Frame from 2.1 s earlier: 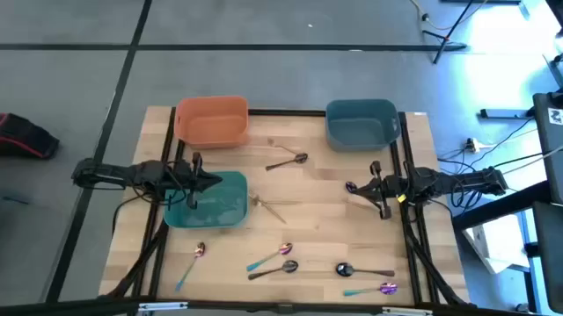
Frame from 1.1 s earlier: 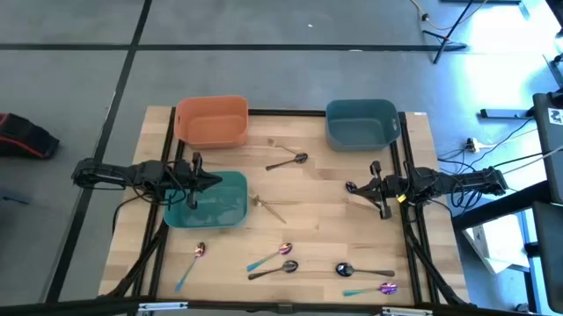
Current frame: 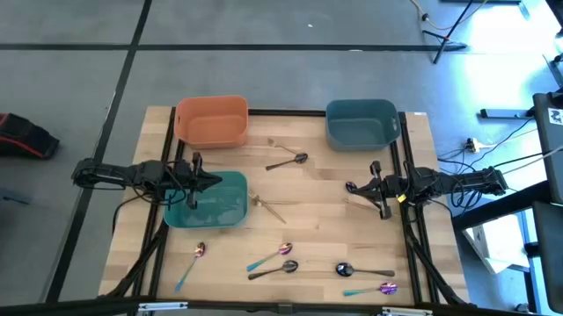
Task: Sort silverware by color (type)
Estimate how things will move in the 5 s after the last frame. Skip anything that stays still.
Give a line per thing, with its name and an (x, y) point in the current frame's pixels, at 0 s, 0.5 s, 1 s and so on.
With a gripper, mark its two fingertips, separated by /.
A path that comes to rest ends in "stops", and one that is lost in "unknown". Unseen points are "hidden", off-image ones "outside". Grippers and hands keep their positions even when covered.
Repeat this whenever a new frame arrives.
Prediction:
robot's left gripper: (222, 180)/(222, 180) (222, 178)/(222, 178) (216, 162)/(216, 162) (220, 159)/(220, 159) (250, 161)/(250, 161) (274, 161)/(275, 165) (296, 168)/(297, 179) (290, 181)/(291, 191) (282, 191)/(283, 200) (284, 192)/(285, 201) (273, 182)/(274, 192)
robot's right gripper: (353, 192)/(353, 192) (353, 192)/(353, 192) (354, 183)/(354, 183) (354, 178)/(354, 178) (353, 180)/(353, 180) (353, 179)/(353, 179) (349, 190)/(349, 181) stops

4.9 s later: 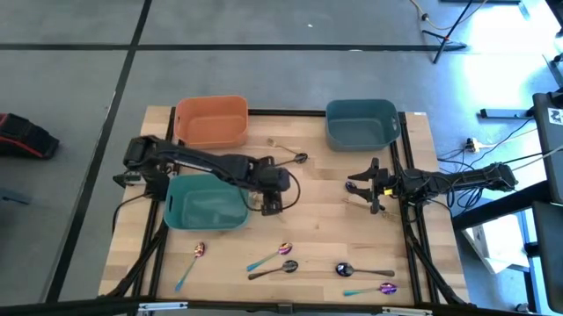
gold fork: (275, 202) (275, 202) (275, 202) (279, 202) (282, 202) (283, 202) (283, 202) (283, 202) (286, 201) (300, 200) (310, 200)
gold fork: (267, 208) (267, 208) (267, 208) (268, 208) (270, 208) (270, 208) (270, 208) (270, 208) (274, 208) (287, 208) (291, 209)
robot's left gripper: (279, 184)/(280, 194) (242, 185)/(244, 195) (246, 196)/(248, 204) (257, 188)/(259, 197) (287, 186)/(288, 195) (286, 198)/(287, 206) (284, 200)/(285, 208) (284, 200)/(284, 203) (288, 202)/(288, 203) (309, 203)/(310, 204) (318, 202)/(318, 203)

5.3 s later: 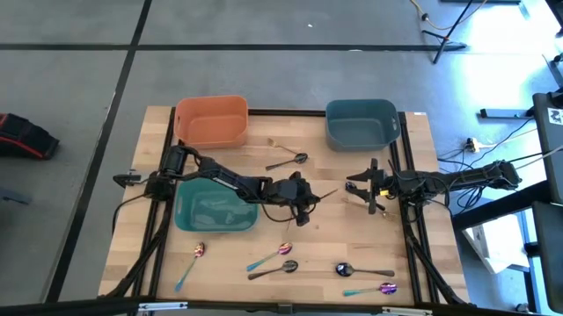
gold fork: (315, 199) (319, 191) (289, 152) (253, 127) (226, 120) (220, 129) (218, 131) hidden hidden hidden (218, 131)
robot's left gripper: (320, 199)/(320, 200) (322, 190)/(322, 191) (292, 149)/(293, 151) (253, 120)/(254, 121) (224, 115)/(225, 116) (215, 120)/(217, 122) (223, 110)/(227, 114) (271, 135)/(274, 139) (296, 181)/(297, 186) (299, 204)/(301, 209) (296, 203)/(299, 207)

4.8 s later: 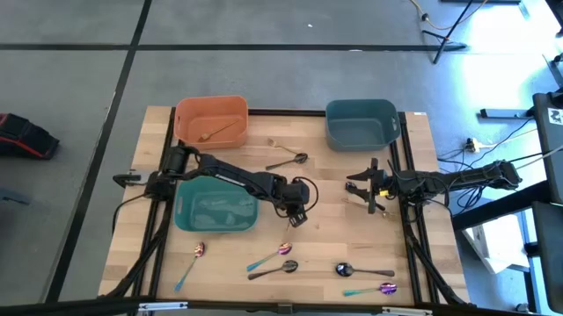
gold fork: (293, 210) (293, 210) (293, 209) (291, 207) (292, 203) (294, 190) (278, 165) (245, 141) (220, 126) stops
robot's left gripper: (297, 205)/(299, 209) (295, 200)/(298, 205) (294, 202)/(297, 206) (295, 205)/(296, 205) (301, 201)/(301, 201) (307, 190)/(308, 191) (291, 163)/(292, 164) (255, 139)/(256, 140) (228, 123)/(228, 124) (219, 117)/(219, 118) (214, 121)/(215, 122)

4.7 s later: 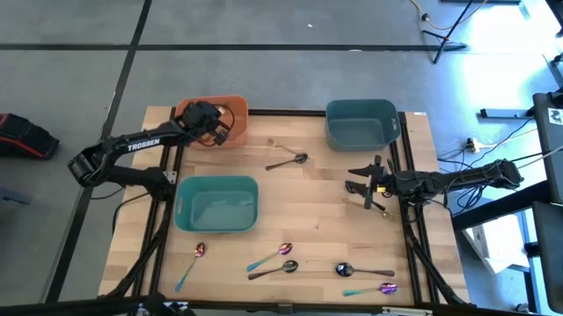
robot's left gripper: (216, 118)/(217, 119) (214, 121)/(216, 123) (220, 119)/(224, 123) (245, 147)/(247, 153) (252, 161)/(253, 167) (248, 173)/(249, 179) stops
robot's right gripper: (346, 181)/(348, 172) (346, 181)/(349, 171) (346, 176)/(350, 166) (343, 162)/(348, 153) (315, 149)/(320, 140) (286, 145)/(290, 136) (286, 149)/(289, 141) (291, 150)/(293, 144) (295, 152)/(296, 146) (291, 156)/(293, 151) (291, 154)/(291, 153)

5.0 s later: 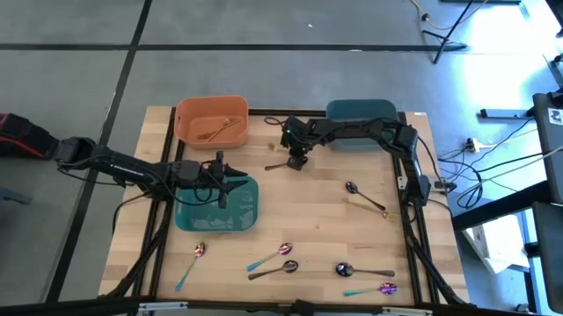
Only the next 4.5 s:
gold fork: (285, 150) (284, 143) (282, 145) (281, 148) (279, 150) (278, 150) (277, 150) (266, 141) (245, 127) (218, 114)
robot's left gripper: (248, 175)/(249, 181) (248, 174)/(249, 180) (246, 157)/(249, 167) (244, 145)/(248, 154) (263, 143)/(268, 152) (267, 137)/(273, 145) (271, 142)/(271, 143) (266, 139)/(266, 139) (249, 113)/(250, 114) (219, 100)/(220, 100)
robot's right gripper: (291, 154)/(291, 153) (291, 142)/(291, 142) (289, 137)/(289, 137) (279, 150)/(279, 150) (279, 150)/(279, 150) (279, 150)/(279, 150) (279, 150)/(279, 150) (293, 154)/(294, 147) (308, 169)/(309, 162) (310, 175)/(310, 169)

